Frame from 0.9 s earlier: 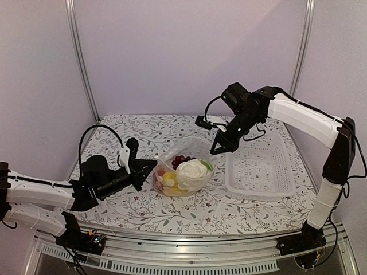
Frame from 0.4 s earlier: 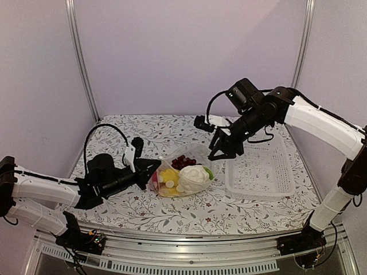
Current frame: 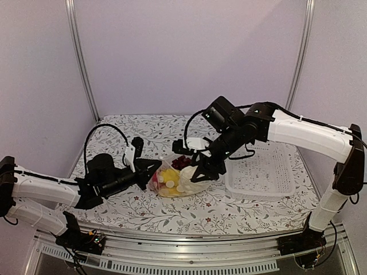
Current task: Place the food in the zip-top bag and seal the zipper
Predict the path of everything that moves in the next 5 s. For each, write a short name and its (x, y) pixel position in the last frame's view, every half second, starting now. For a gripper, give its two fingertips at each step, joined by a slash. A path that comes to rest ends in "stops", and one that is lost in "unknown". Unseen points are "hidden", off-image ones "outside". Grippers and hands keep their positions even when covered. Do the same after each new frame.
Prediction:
clear zip-top bag of toy food: (184, 174) (182, 177) (181, 177) (182, 178) (181, 179) (182, 182) (181, 182) stops
robot's left gripper: (161, 162)/(161, 162) (161, 161)/(161, 161) (158, 158)/(163, 163) (170, 162)/(173, 165) (167, 156)/(172, 163) (180, 166)/(180, 166) (176, 163)/(176, 163) (177, 162)/(180, 166) (177, 161)/(178, 161) stops
robot's right gripper: (193, 181)/(192, 166) (177, 177)/(178, 164) (177, 170)/(177, 169) (181, 175)/(181, 174) (186, 170)/(186, 170) (188, 178)/(187, 166) (192, 167)/(192, 162) (191, 167)/(191, 166) (190, 168)/(191, 166) (187, 157)/(187, 145) (174, 161)/(173, 149)

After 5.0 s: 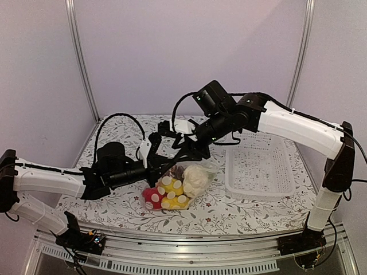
clear zip-top bag of toy food: (179, 183) (179, 183) (178, 183) (177, 183) (176, 182) (175, 181) (175, 181) (173, 172) (173, 154) (183, 163) (183, 163)
robot's left gripper: (176, 162)/(176, 162) (176, 162)/(176, 162) (175, 160)/(175, 160) (170, 160)/(170, 160) (164, 160)/(164, 160) (160, 161)/(160, 161) (160, 161)/(160, 161) (168, 144)/(168, 144) (179, 130)/(179, 130) (183, 145)/(194, 160) (127, 111)/(152, 117)
robot's right gripper: (174, 161)/(173, 149) (172, 157)/(172, 155) (172, 157)/(171, 155) (175, 156)/(175, 154) (182, 155)/(182, 153) (194, 155)/(194, 154) (202, 156)/(202, 152) (228, 128)/(232, 117) (256, 134)/(264, 125) (255, 133)/(265, 123) (272, 112)/(288, 108)

